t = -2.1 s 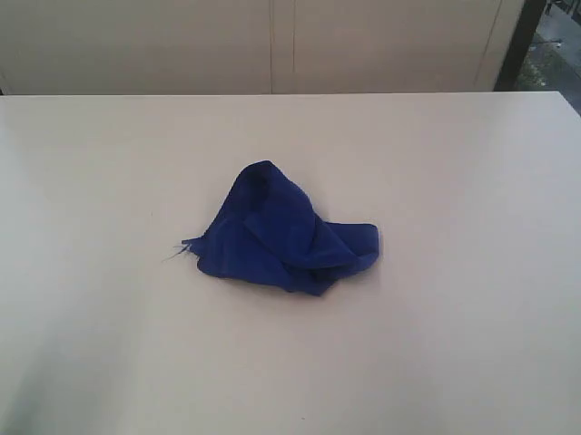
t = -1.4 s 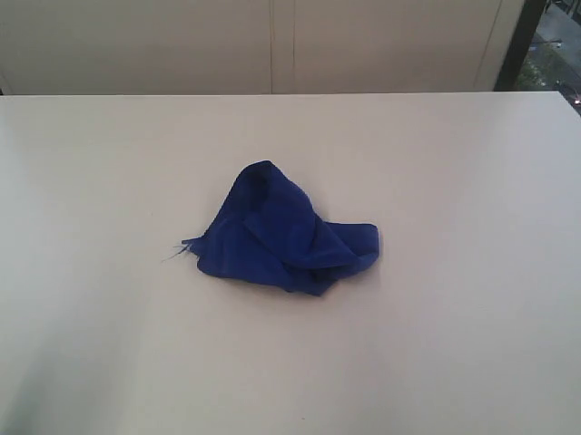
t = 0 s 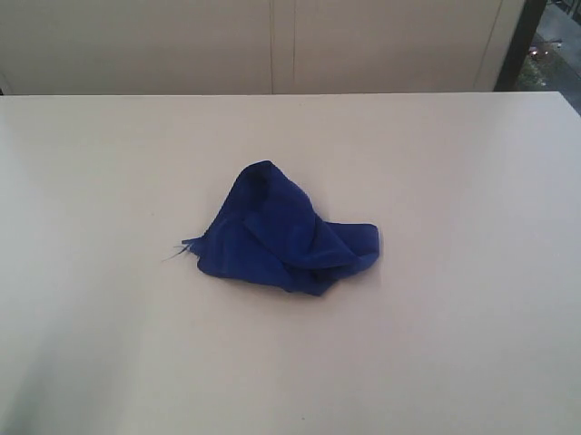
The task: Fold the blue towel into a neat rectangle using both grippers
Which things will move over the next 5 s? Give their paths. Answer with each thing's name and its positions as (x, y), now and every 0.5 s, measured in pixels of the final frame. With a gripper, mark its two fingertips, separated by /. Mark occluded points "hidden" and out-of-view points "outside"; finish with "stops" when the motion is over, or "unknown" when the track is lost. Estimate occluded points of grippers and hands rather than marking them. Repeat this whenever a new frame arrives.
right gripper: outside outside outside (454, 213)/(470, 213) (307, 224)/(325, 222) (220, 241)/(239, 237) (211, 245)/(234, 241) (202, 248)/(228, 245) (190, 267)/(215, 260) (194, 267)/(218, 261) (198, 269)/(212, 265)

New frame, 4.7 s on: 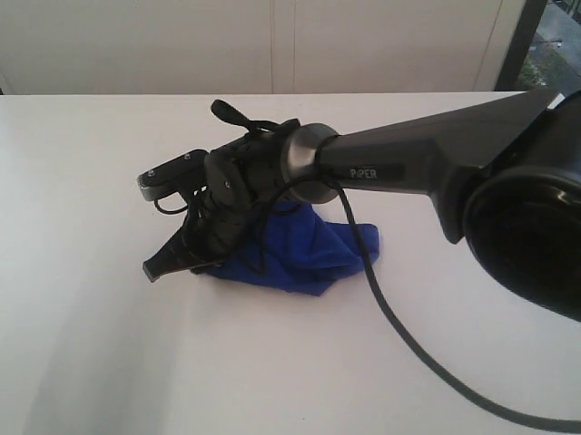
right gripper: (194, 271)/(217, 264) (200, 267)/(208, 266) (204, 242)/(212, 240) (202, 259)/(219, 256) (190, 256)/(218, 251) (188, 260)/(215, 254) (189, 267)/(213, 261) (195, 255)/(208, 251) (233, 215)/(243, 213) (298, 176)/(306, 176) (327, 166)/(335, 166)

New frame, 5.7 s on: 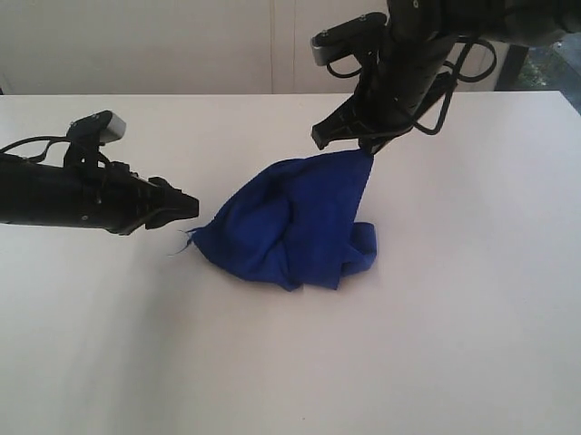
blue towel: (296, 225) (296, 225) (299, 216) (303, 206) (318, 252) (329, 340) (305, 323) (290, 325) (299, 413) (298, 372) (296, 332)
right gripper: (367, 152)/(374, 152) (366, 151)/(373, 151) (384, 135)/(392, 135) (407, 114)/(415, 114) (421, 101)/(429, 101) outside outside outside outside outside outside
left gripper: (198, 202)/(197, 214) (213, 219)/(208, 230) (198, 215)/(192, 226) (176, 206)/(170, 217) (163, 200)/(157, 211) outside outside outside outside outside outside

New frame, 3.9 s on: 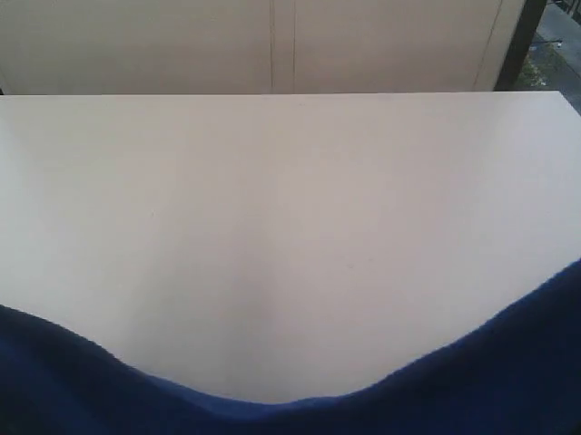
blue towel: (300, 421) (298, 381) (297, 340) (295, 299) (295, 296) (295, 295) (295, 295) (294, 294) (291, 291) stops
right gripper: outside outside outside (507, 186)/(516, 186) (497, 191)/(505, 191) (489, 187)/(501, 188) (486, 184)/(503, 185) (485, 199)/(499, 199) (485, 199)/(499, 199) (484, 196)/(499, 197) (483, 187)/(501, 189)
left gripper: outside outside outside (103, 214)/(99, 222) (107, 207)/(102, 215) (104, 196)/(99, 205) (97, 197)/(92, 205) (96, 219)/(90, 229) (86, 229)/(77, 239) (83, 228)/(73, 238) (72, 221)/(62, 234)

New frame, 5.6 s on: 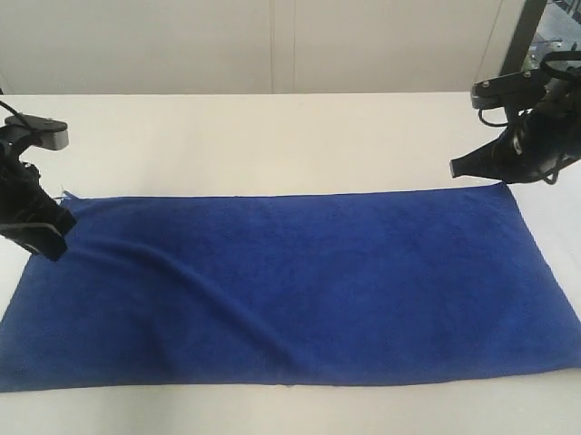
right gripper: (496, 179)/(510, 182) (507, 184)/(525, 191) (516, 201)/(535, 211) (519, 212)/(537, 225) (514, 208)/(532, 220) (512, 205)/(529, 217) (522, 198)/(539, 212) (520, 195)/(537, 211) (512, 193)/(527, 212) (495, 190)/(508, 186) (501, 192)/(510, 192)
left gripper: (74, 222)/(57, 259) (71, 258)/(54, 299) (77, 285)/(56, 326) (82, 306)/(57, 348) (61, 327)/(27, 367) (59, 325)/(25, 363) outside outside outside outside outside

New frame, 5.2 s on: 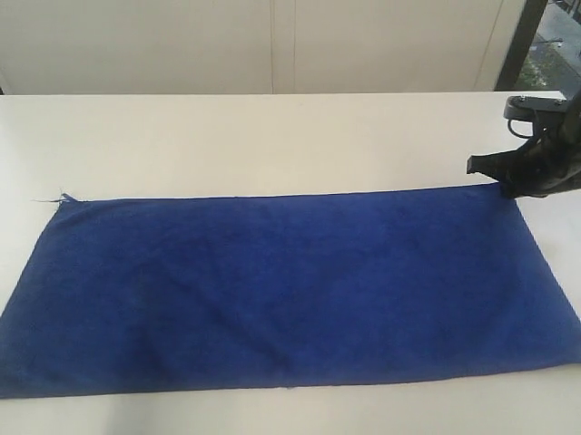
blue towel: (288, 292) (306, 285) (311, 284) (311, 284) (311, 284) (321, 284) (330, 284) (350, 276) (349, 265) (288, 274) (263, 283)
right gripper: (504, 193)/(510, 195) (527, 194)/(533, 196) (549, 196)/(560, 193) (550, 217)/(574, 214) (534, 250)/(574, 251) (547, 249)/(572, 251) (561, 248)/(571, 251) (571, 186)/(578, 188) (567, 110)/(576, 111) (324, 160)/(334, 161) (189, 256)/(199, 257)

